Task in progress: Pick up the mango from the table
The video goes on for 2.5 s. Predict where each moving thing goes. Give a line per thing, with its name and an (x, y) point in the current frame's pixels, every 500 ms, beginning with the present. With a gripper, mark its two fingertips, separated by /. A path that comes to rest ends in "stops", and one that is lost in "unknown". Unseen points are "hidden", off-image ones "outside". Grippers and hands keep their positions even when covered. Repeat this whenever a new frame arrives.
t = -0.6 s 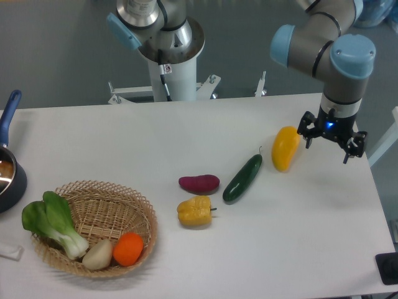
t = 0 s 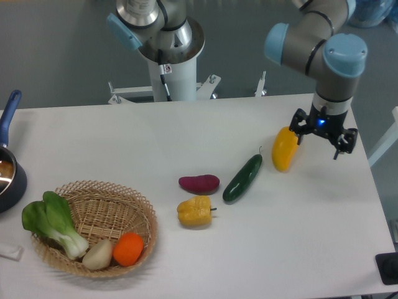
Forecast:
yellow mango: (285, 148) (285, 148) (285, 148) (284, 149) (288, 147) (294, 145)
robot gripper: (298, 145)/(335, 159) (275, 136)/(310, 149) (273, 137)/(306, 150) (272, 140)/(299, 151) (277, 141)/(300, 150) (282, 138)/(305, 148)

